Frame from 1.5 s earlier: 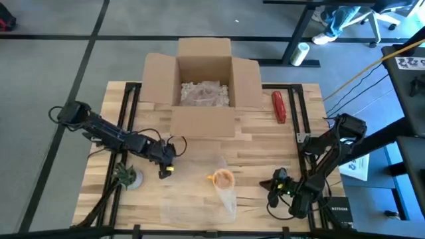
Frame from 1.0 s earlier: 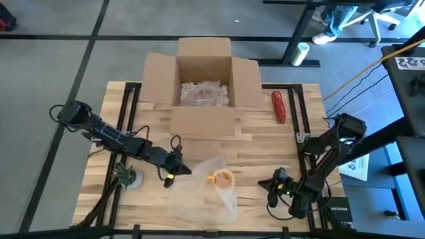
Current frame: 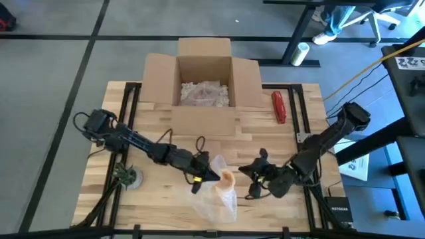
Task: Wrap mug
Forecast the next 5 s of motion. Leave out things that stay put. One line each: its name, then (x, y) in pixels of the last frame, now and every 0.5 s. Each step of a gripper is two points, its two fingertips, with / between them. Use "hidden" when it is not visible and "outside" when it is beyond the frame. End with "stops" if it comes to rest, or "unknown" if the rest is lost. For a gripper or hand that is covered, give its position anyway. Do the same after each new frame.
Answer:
left gripper: (220, 177)/(220, 179) (224, 170)/(223, 172) (227, 162)/(226, 164) (229, 160)/(228, 162) (225, 174)/(224, 176) (217, 174)/(215, 180) (205, 182)/(203, 189) (201, 189)/(199, 197) (187, 200)/(186, 207) (203, 198)/(202, 206) (209, 190)/(209, 199)
right gripper: (238, 168)/(238, 170) (231, 172)/(232, 174) (225, 176)/(226, 178) (220, 179)/(220, 181) (220, 179)/(221, 181) (221, 180)/(222, 182) (226, 181)/(226, 183) (219, 183)/(220, 185) (212, 185)/(213, 187) stops

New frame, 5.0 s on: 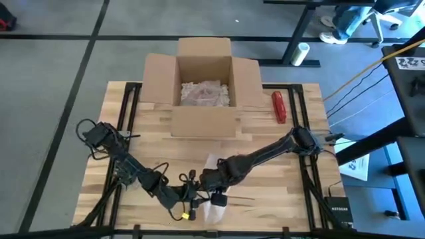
clear bubble wrap sheet: (215, 189) (216, 189) (216, 189) (214, 189) (212, 186) (212, 185) (212, 185) (212, 183) (211, 180) stops
left gripper: (209, 190)/(209, 199) (211, 188)/(210, 197) (212, 186)/(211, 195) (201, 192)/(200, 200) (203, 191)/(203, 199) (207, 185)/(207, 193) (208, 184)/(208, 192) (204, 183)/(203, 192) (196, 190)/(196, 198) (195, 185)/(197, 195) (201, 185)/(201, 194)

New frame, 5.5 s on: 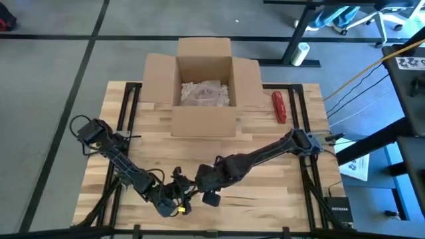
left gripper: (203, 183)/(203, 191) (203, 182)/(203, 190) (201, 182)/(201, 191) (201, 183)/(201, 191) (207, 176)/(207, 184) (212, 178)/(212, 185) (208, 186)/(208, 194) (208, 187)/(208, 195) (208, 186)/(209, 194) (208, 188)/(209, 195) (211, 178)/(211, 184)
right gripper: (205, 183)/(205, 185) (204, 184)/(205, 186) (207, 185)/(207, 187) (206, 184)/(207, 186) (210, 182)/(211, 184) (212, 181)/(212, 183) (209, 184)/(210, 186) (208, 184)/(209, 186) (219, 184)/(219, 186) (237, 183)/(238, 186) (239, 177)/(240, 179)

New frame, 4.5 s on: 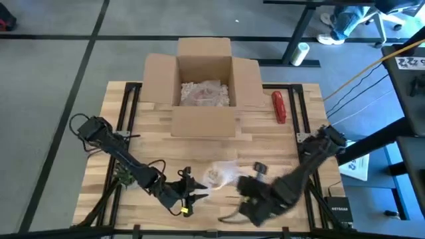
left gripper: (208, 188)/(209, 195) (211, 178)/(211, 184) (214, 168)/(214, 174) (213, 170)/(214, 175) (214, 168)/(214, 174) (213, 170)/(214, 176) (213, 169)/(214, 175) (214, 168)/(214, 174) (214, 168)/(215, 174) (210, 168)/(211, 174) (197, 169)/(198, 177)
right gripper: (237, 183)/(238, 186) (239, 177)/(240, 179) (241, 171)/(242, 173) (230, 170)/(231, 172) (234, 164)/(234, 166) (239, 167)/(240, 169) (232, 169)/(232, 171) (225, 171)/(225, 173) (214, 171)/(214, 173) (207, 171)/(208, 173) (207, 171)/(207, 173)

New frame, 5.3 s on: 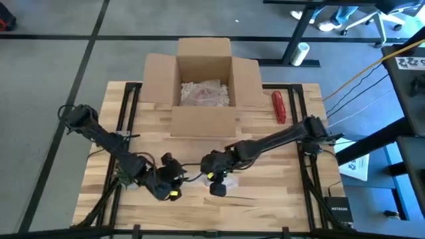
left gripper: (188, 171)/(189, 179) (183, 174)/(185, 181) (201, 169)/(201, 177) (202, 170)/(202, 177) (203, 170)/(203, 177) (205, 170)/(205, 177) (205, 171)/(205, 178) (205, 171)/(205, 179) (205, 171)/(205, 179) (205, 172)/(206, 179) (207, 170)/(208, 177)
right gripper: (204, 173)/(205, 175) (201, 174)/(202, 176) (201, 174)/(202, 176) (201, 174)/(202, 176) (201, 175)/(202, 177) (201, 175)/(202, 177) (200, 176)/(201, 178) (200, 177)/(200, 179) (203, 178)/(204, 180) (217, 179)/(218, 182) (223, 180)/(223, 183)

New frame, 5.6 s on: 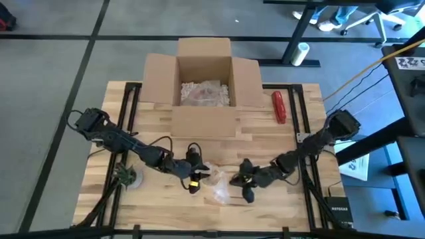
orange mug: (212, 177) (212, 177) (212, 177) (214, 177) (213, 179) (210, 178) (203, 161) (199, 115) (199, 87) (203, 89) (207, 94)
clear bubble wrap sheet: (215, 182) (215, 182) (215, 182) (217, 182) (216, 184) (212, 181) (205, 161) (203, 116) (202, 88) (205, 89) (208, 93)
left gripper: (210, 169)/(211, 175) (202, 170)/(203, 177) (195, 172)/(196, 179) (188, 174)/(189, 182) (184, 172)/(185, 180) (182, 169)/(182, 176) (178, 160)/(178, 167) (174, 142)/(178, 148) (171, 128)/(175, 134) (168, 120)/(169, 126) (166, 118)/(167, 123)
right gripper: (229, 181)/(230, 184) (222, 174)/(223, 179) (214, 166)/(215, 174) (209, 165)/(211, 175) (206, 171)/(209, 180) (206, 167)/(209, 176) (207, 148)/(210, 156) (207, 102)/(210, 110) (206, 74)/(210, 82) (207, 76)/(211, 84) (209, 80)/(213, 88)

